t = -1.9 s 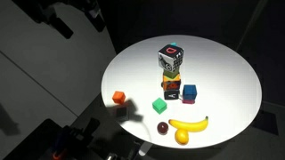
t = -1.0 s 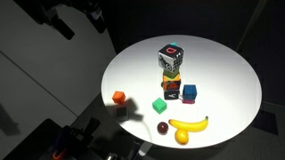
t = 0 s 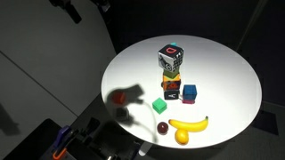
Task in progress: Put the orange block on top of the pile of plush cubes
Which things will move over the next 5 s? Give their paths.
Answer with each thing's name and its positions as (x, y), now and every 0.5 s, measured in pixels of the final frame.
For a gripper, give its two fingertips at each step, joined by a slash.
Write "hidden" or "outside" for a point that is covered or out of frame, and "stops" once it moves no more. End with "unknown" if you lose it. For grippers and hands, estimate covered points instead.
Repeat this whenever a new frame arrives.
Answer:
black robot gripper: (78, 21)/(108, 23) (89, 30)/(116, 34) (93, 43)/(118, 45) (97, 55)/(119, 56) (99, 61)/(120, 63) (99, 62)/(120, 64) (99, 66)/(120, 68) (101, 73)/(121, 75) (104, 80)/(122, 82) (106, 87)/(123, 89) (108, 93)/(124, 95)

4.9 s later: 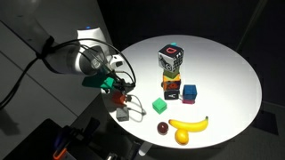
orange block: (118, 97) (118, 97) (119, 98) (121, 94) (124, 90) (126, 85) (126, 76) (132, 63) (140, 51) (147, 43) (154, 41)
black robot gripper: (107, 92)/(124, 94) (110, 95)/(125, 97) (113, 96)/(124, 98) (116, 92)/(126, 93) (118, 88)/(128, 89) (120, 82)/(129, 83) (120, 72)/(130, 74) (125, 59)/(136, 61) (133, 46)/(145, 49) (140, 37)/(152, 41) (146, 34)/(159, 38)

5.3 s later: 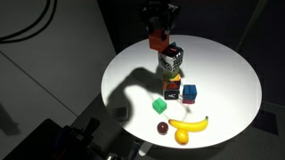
orange block: (159, 40) (164, 42) (167, 42) (169, 42) (169, 43) (170, 44) stops
black robot gripper: (151, 33)/(164, 38) (156, 35)/(170, 39) (160, 34)/(173, 39) (161, 35)/(175, 39) (162, 35)/(175, 39) (163, 36)/(176, 41) (163, 38)/(177, 42) (161, 38)/(178, 42) (160, 35)/(180, 40) (155, 32)/(176, 37) (144, 29)/(166, 34)

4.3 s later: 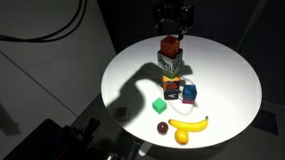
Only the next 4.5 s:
black robot gripper: (159, 34)/(181, 39) (149, 31)/(171, 35) (139, 28)/(160, 32) (128, 27)/(150, 31) (116, 28)/(138, 33) (106, 27)/(129, 32) (100, 24)/(125, 29) stops

